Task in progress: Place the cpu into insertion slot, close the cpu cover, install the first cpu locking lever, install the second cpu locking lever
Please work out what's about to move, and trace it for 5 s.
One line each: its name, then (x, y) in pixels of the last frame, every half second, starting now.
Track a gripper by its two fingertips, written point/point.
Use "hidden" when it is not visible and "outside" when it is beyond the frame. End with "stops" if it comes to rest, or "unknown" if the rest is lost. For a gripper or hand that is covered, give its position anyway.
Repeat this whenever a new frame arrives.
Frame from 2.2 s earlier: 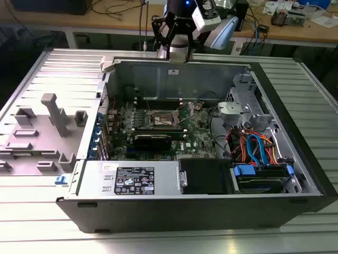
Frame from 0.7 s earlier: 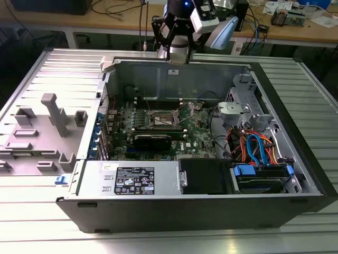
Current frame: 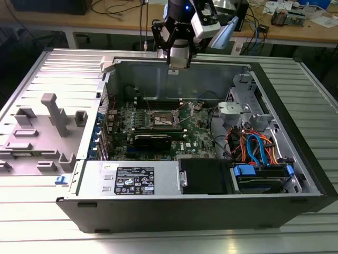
gripper: (187, 64)/(169, 62) (186, 66)/(168, 64) (184, 67)/(166, 65) (184, 67)/(166, 65) (184, 67)/(166, 65) (184, 67)/(166, 65) (184, 68)/(167, 65) (184, 69)/(167, 65) stops

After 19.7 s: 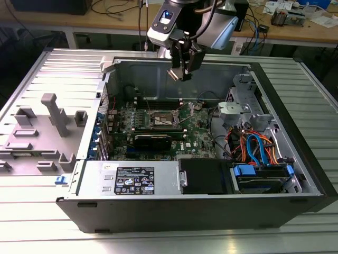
gripper: (185, 79)/(176, 69) (185, 79)/(176, 69) (184, 80)/(177, 70) (183, 80)/(176, 70) (183, 80)/(176, 70) (183, 80)/(176, 70) (183, 81)/(177, 71) (182, 84)/(177, 73) (181, 86)/(177, 75) stops

